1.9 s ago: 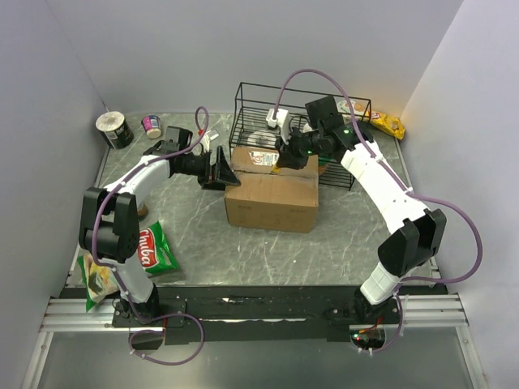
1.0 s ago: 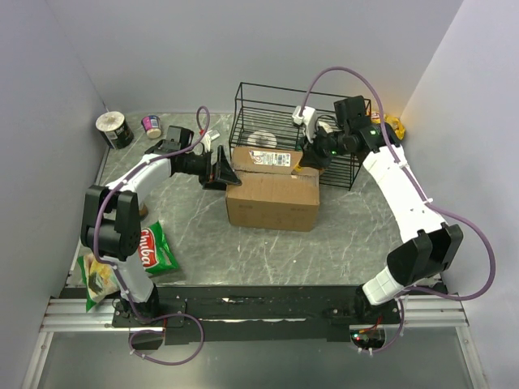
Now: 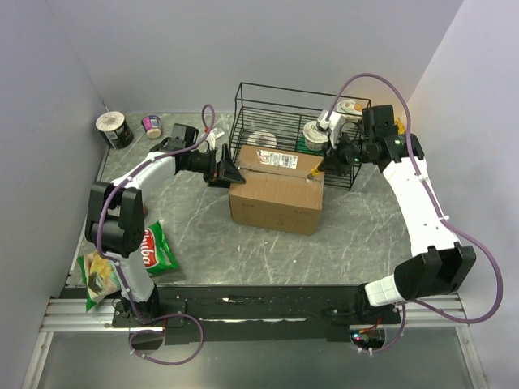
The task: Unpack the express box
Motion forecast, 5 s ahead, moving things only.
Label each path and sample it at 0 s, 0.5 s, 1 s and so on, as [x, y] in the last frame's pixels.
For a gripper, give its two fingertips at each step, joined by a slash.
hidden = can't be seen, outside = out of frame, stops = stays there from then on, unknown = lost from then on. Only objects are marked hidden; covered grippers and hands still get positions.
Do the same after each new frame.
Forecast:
brown cardboard box: [277, 190] [278, 191] [279, 191] [279, 192] [279, 192] [279, 192] [284, 197] [285, 199] [284, 198] [271, 197] [267, 196]
yellow utility knife: [318, 169] [328, 172] [353, 175] [369, 163] [366, 160] [365, 159] [364, 163] [356, 172] [337, 181] [326, 169] [328, 163]
robot's left gripper: [233, 187]/[244, 181] [235, 186]/[245, 181] [235, 186]/[245, 181] [230, 165]/[240, 172] [231, 160]/[238, 188] [231, 151]/[248, 157] [234, 196]/[245, 202] [197, 168]/[214, 178] [188, 187]/[207, 194] [190, 189]/[207, 200] [224, 135]/[239, 149]
robot's right gripper: [320, 168]/[321, 165] [328, 170]/[330, 168] [349, 178]/[351, 175] [374, 156]/[378, 155] [371, 156]/[375, 156] [365, 156]/[369, 156] [366, 160]/[369, 161] [358, 174]/[362, 175] [332, 180]/[335, 180] [312, 168]/[315, 166] [334, 153]/[337, 151]

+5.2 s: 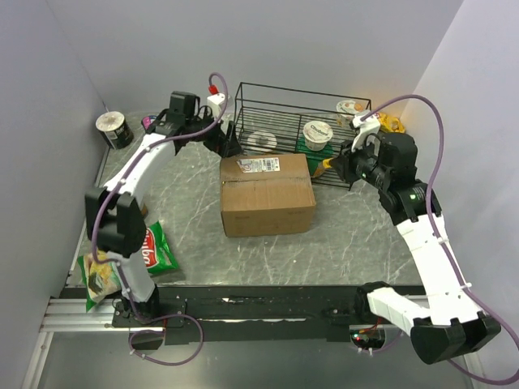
brown cardboard box: [267, 196] [266, 200] [266, 203] [266, 203] [266, 203] [266, 203] [269, 206] stops
yellow utility knife: [331, 162] [334, 160] [323, 156] [320, 158] [317, 160] [318, 160] [318, 159] [318, 161] [319, 162] [320, 165] [322, 169]
robot's left gripper: [229, 140]/[244, 151] [231, 165]/[244, 172] [229, 173]/[242, 177] [229, 174]/[242, 178] [229, 175]/[242, 178] [229, 175]/[242, 178] [232, 177]/[245, 181] stops
robot's right gripper: [331, 160]/[334, 159] [335, 157]/[338, 156] [324, 152]/[327, 152] [321, 156]/[323, 155] [318, 157]/[320, 157] [319, 156]/[321, 156] [318, 156]/[321, 155] [318, 159]/[321, 158] [319, 159]/[322, 158] [319, 161]/[322, 161] [322, 168]/[325, 167]

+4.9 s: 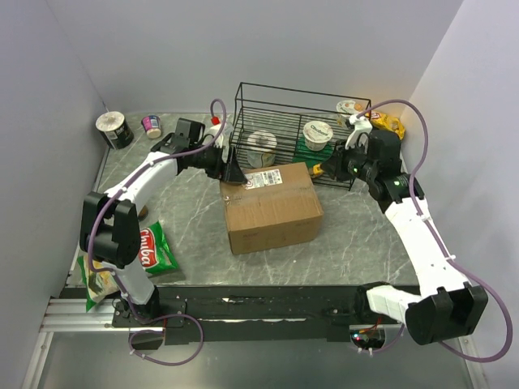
brown cardboard box: [271, 208] [271, 210] [263, 209] [260, 209] [260, 213] [256, 213] [247, 207] [247, 207] [247, 212] [244, 213] [238, 210]
yellow utility knife: [322, 168] [322, 172] [313, 169] [308, 171] [312, 177] [306, 173] [290, 161] [290, 161] [294, 169] [292, 167] [280, 161]
robot's left gripper: [234, 178]/[247, 182] [236, 179]/[247, 182] [223, 180]/[233, 182] [222, 180]/[232, 181] [223, 181]/[232, 181] [219, 182]/[227, 182] [214, 166]/[226, 169] [241, 173]/[249, 173] [246, 173]/[250, 173] [243, 171]/[245, 171] [231, 173]/[242, 174]
robot's right gripper: [321, 166]/[324, 165] [322, 173]/[325, 172] [311, 165]/[313, 164] [307, 168]/[310, 168] [311, 175]/[314, 174] [306, 171]/[309, 170] [288, 158]/[291, 157] [288, 159]/[291, 158] [295, 170]/[298, 169] [292, 167]/[295, 166] [275, 157]/[278, 156]

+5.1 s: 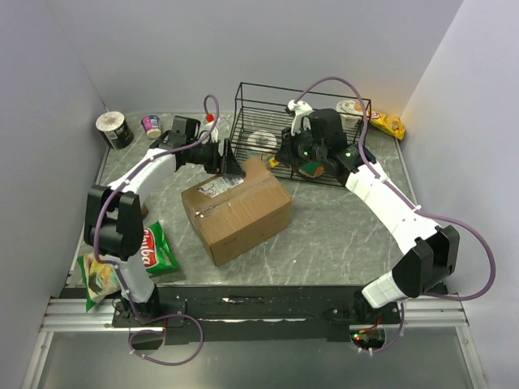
yellow utility knife: [277, 160] [286, 166] [278, 162] [272, 158] [274, 160] [279, 159] [281, 159] [279, 160] [278, 160] [278, 161] [281, 166]
robot's left gripper: [235, 174]/[246, 175] [242, 173]/[248, 173] [240, 174]/[249, 175] [236, 151]/[243, 161] [251, 187]/[253, 189] [254, 186]/[255, 188] stops
robot's right gripper: [276, 158]/[278, 156] [284, 166]/[287, 165] [282, 164]/[285, 163] [270, 156]/[273, 154] [272, 157]/[275, 156] [279, 161]/[282, 160] [281, 156]/[284, 154] [278, 160]/[281, 159] [277, 156]/[280, 154] [277, 159]/[280, 158] [280, 164]/[283, 163]

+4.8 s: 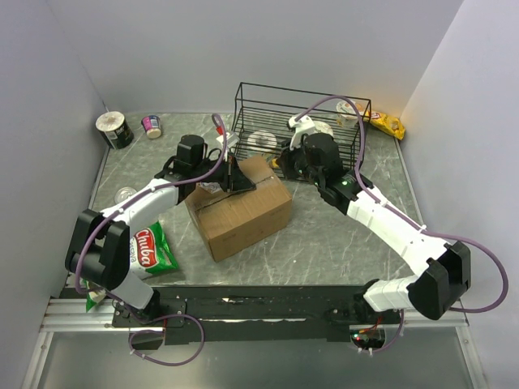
brown cardboard box: [238, 207] [239, 205] [240, 203] [239, 202] [239, 202] [239, 202] [239, 201] [239, 197] stops
yellow utility knife: [279, 163] [285, 170] [291, 176] [289, 168] [285, 161] [286, 165] [288, 171] [292, 179] [308, 179] [314, 179] [312, 179]
robot's left gripper: [255, 186]/[255, 186] [255, 183]/[255, 183] [256, 183]/[256, 183] [256, 183]/[256, 183] [255, 183]/[255, 183] [255, 183]/[255, 183] [255, 182]/[255, 182] [257, 179]/[257, 179] [258, 178]/[260, 179] [223, 129]/[234, 139] [172, 181]/[186, 183]
robot's right gripper: [278, 161]/[281, 160] [283, 169]/[286, 167] [291, 177]/[294, 175] [288, 165]/[291, 164] [284, 158]/[287, 157] [282, 161]/[285, 160] [287, 169]/[290, 168] [292, 178]/[295, 177] [303, 192]/[306, 191] [316, 171]/[320, 170] [311, 177]/[314, 176]

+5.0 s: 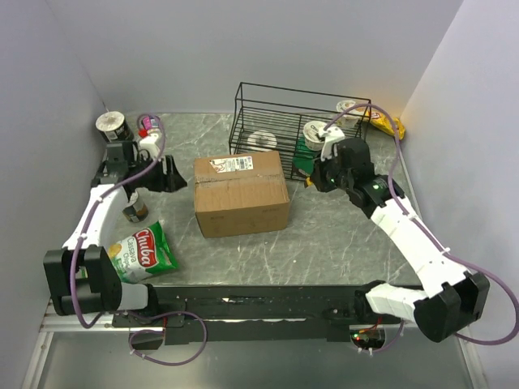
brown cardboard box: [242, 194] [242, 194] [242, 194] [247, 200] [249, 205] [247, 207] [244, 208] [240, 209] [245, 219] [251, 218] [249, 221]
yellow utility knife: [312, 179] [299, 191] [301, 203] [295, 206] [295, 208] [302, 211] [304, 216] [292, 222] [295, 209] [293, 192] [290, 185]
robot's left gripper: [172, 181]/[186, 183] [172, 160]/[187, 166] [186, 149]/[199, 153] [197, 163]/[208, 168] [212, 206]/[218, 218] [203, 197]/[208, 214] [203, 151]/[215, 165] [197, 150]/[211, 158] [192, 185]/[204, 197] [201, 218]/[207, 234] [220, 172]/[227, 191]
robot's right gripper: [311, 177]/[314, 176] [297, 188]/[300, 187] [300, 202]/[302, 200] [292, 216]/[294, 214] [280, 190]/[282, 188] [282, 180]/[284, 178] [303, 226]/[304, 223] [283, 229]/[284, 226] [295, 207]/[297, 205] [276, 166]/[278, 163] [288, 182]/[290, 179]

